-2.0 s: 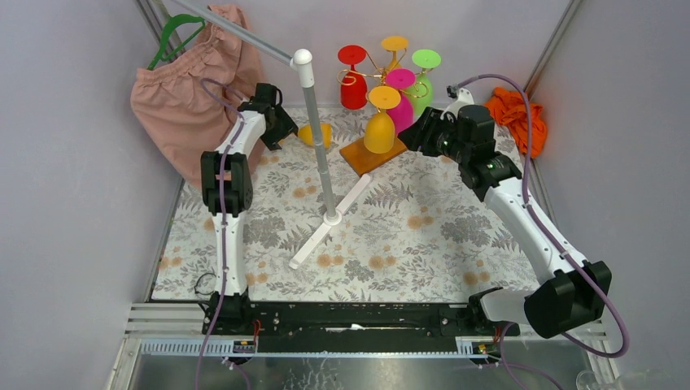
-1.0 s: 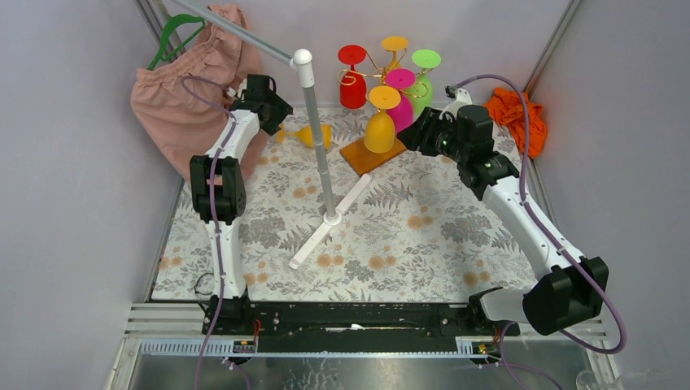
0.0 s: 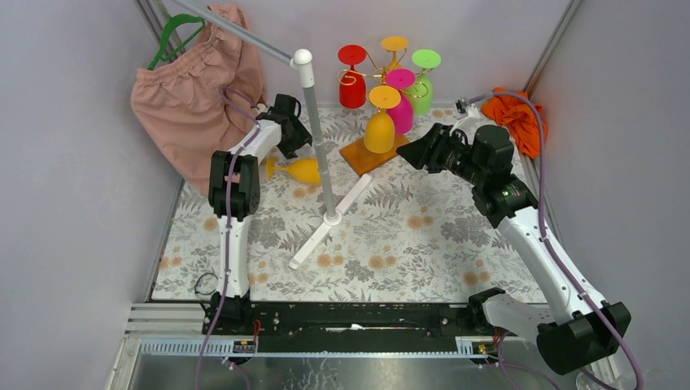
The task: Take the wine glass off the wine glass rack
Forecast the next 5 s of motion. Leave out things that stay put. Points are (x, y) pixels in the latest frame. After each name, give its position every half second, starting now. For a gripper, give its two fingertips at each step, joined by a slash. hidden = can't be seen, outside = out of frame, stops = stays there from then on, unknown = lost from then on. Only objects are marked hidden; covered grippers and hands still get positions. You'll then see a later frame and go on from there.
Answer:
yellow wine glass: (300, 170) (294, 194) (289, 212) (284, 222) (282, 219) (283, 207) (282, 207) (279, 208) (286, 209) (280, 232) (298, 257)
robot's left gripper: (295, 156)/(309, 145) (291, 147)/(308, 137) (283, 189)/(302, 181) (272, 189)/(290, 179) (252, 181)/(270, 168) (249, 187)/(266, 175) (253, 199)/(270, 189) (253, 199)/(270, 188) (253, 199)/(270, 189) (248, 187)/(265, 177) (241, 171)/(260, 159)
robot's right gripper: (398, 149)/(407, 150) (400, 156)/(410, 156) (388, 189)/(396, 188) (347, 262)/(357, 256) (306, 261)/(317, 256) (298, 237)/(311, 232) (299, 219)/(313, 214) (294, 224)/(301, 221) (292, 223)/(293, 223) (276, 221)/(276, 221) (320, 281)/(321, 280)

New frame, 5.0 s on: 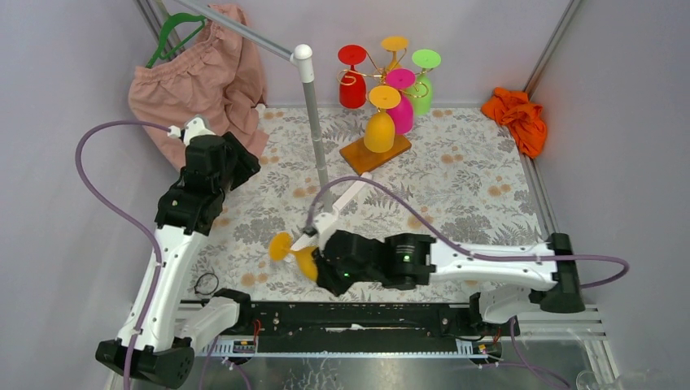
yellow wine glass: (302, 259) (386, 210) (439, 158) (474, 143) (461, 155) (458, 186) (459, 210) (453, 230) (448, 247) stops
robot's left gripper: (241, 171)/(260, 160) (264, 154)/(282, 143) (263, 146)/(279, 134) (265, 142)/(280, 130) (276, 146)/(288, 134) (281, 142)/(291, 129) (283, 149)/(292, 136) (285, 152)/(294, 140) (288, 158)/(296, 146) stops
robot's right gripper: (318, 281)/(319, 280) (393, 228)/(394, 228) (434, 154)/(435, 154) (455, 143)/(456, 143) (454, 148)/(454, 149) (445, 172)/(446, 172) (450, 208)/(450, 209) (443, 233)/(444, 233) (431, 261)/(432, 260) (423, 254)/(432, 253) (422, 239)/(432, 240)

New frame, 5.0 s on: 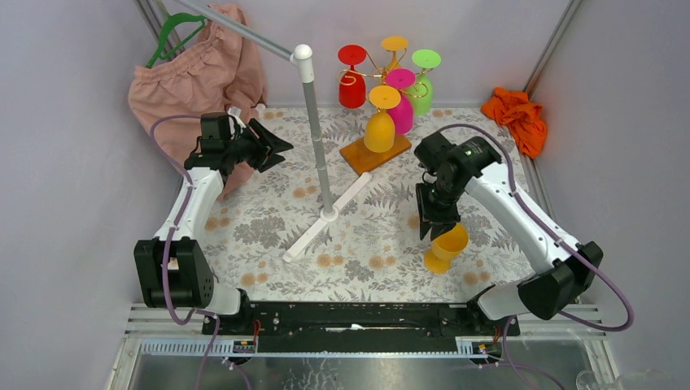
robot's left gripper: (286, 158)/(294, 146) (287, 149)/(295, 136) (289, 113)/(296, 100) (287, 108)/(296, 97) (288, 112)/(297, 101) (289, 114)/(298, 104) stops
robot's right gripper: (421, 238)/(432, 239) (413, 129)/(421, 131) (461, 52)/(470, 60) (446, 56)/(451, 65) (448, 43)/(450, 52) (445, 47)/(447, 56) (431, 57)/(432, 64) (432, 55)/(433, 57) (435, 53)/(435, 53) (439, 48)/(439, 48) (430, 56)/(430, 56)

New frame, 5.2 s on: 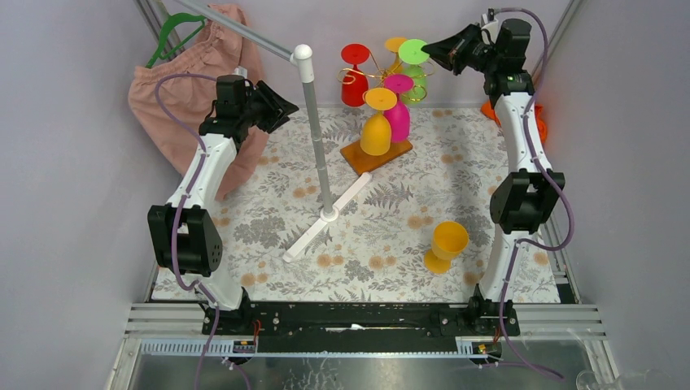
green wine glass: (413, 73) (412, 77) (424, 79) (465, 84) (463, 96) (404, 96) (364, 70) (351, 66) (351, 70) (347, 71) (342, 72)
robot's left gripper: (291, 118)/(299, 108) (291, 118)/(299, 108) (291, 118)/(299, 108) (294, 125)/(302, 115) (315, 132)/(315, 121) (319, 106)/(312, 96) (321, 82)/(310, 74) (327, 81)/(316, 73) (324, 79)/(312, 71) (312, 74)/(299, 66) (319, 77)/(309, 70)
robot's right gripper: (424, 48)/(424, 48) (420, 51)/(420, 51) (437, 52)/(437, 52) (477, 63)/(477, 63) (481, 88)/(481, 88) (430, 80)/(430, 80) (396, 44)/(396, 44) (382, 43)/(382, 43) (381, 45)/(381, 45) (380, 46)/(380, 46) (372, 49)/(372, 49)

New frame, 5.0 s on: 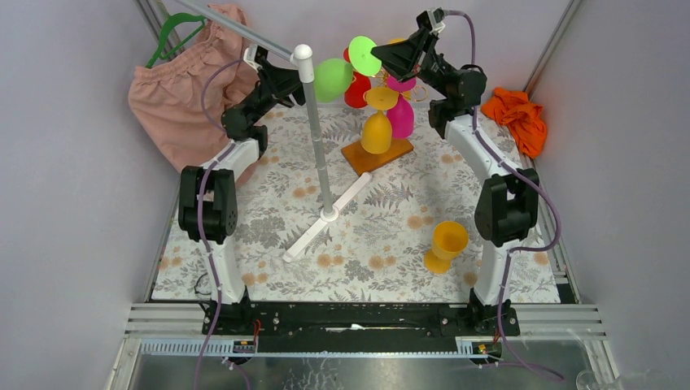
green wine glass: (343, 72) (331, 72) (322, 78) (287, 77) (251, 76) (262, 127) (269, 152) (268, 161) stops
robot's left gripper: (319, 77)/(308, 70) (306, 66)/(306, 66) (305, 74)/(305, 74) (272, 71)/(272, 71) (250, 65)/(250, 65) (280, 119)/(280, 119) (277, 162)/(277, 162) (280, 150)/(280, 150) (279, 153)/(283, 152) (277, 155)/(291, 150) (280, 130)/(294, 123)
robot's right gripper: (372, 48)/(372, 48) (373, 48)/(373, 48) (374, 49)/(361, 59) (387, 54)/(372, 69) (423, 42)/(421, 51) (418, 65)/(437, 75) (415, 82)/(435, 93) (417, 89)/(437, 100) (416, 91)/(431, 102) (415, 88)/(427, 98) (428, 71)/(439, 81)

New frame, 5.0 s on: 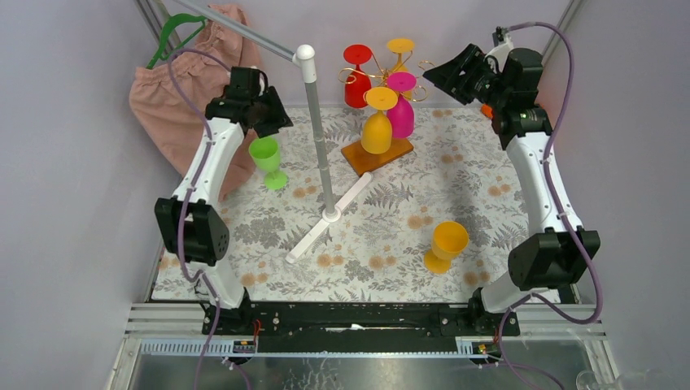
pink wine glass: (400, 108) (400, 108) (400, 108) (400, 107) (400, 106) (401, 98) (401, 98) (408, 91) (425, 97) (434, 102) (441, 89)
robot's left gripper: (279, 131)/(293, 124) (295, 106)/(304, 99) (294, 100)/(301, 93) (292, 99)/(298, 93) (292, 100)/(297, 94) (293, 101)/(298, 96) (295, 102)/(300, 97) (296, 103)/(301, 98) (297, 104)/(301, 99) (298, 107)/(302, 102) (311, 90)/(309, 85)
robot's right gripper: (426, 72)/(438, 82) (427, 75)/(432, 82) (421, 73)/(425, 80) (416, 74)/(419, 80) (409, 79)/(410, 81) (410, 76)/(410, 76) (411, 75)/(411, 75) (422, 65)/(422, 65) (446, 72)/(446, 72) (457, 82)/(457, 82) (453, 64)/(453, 64)

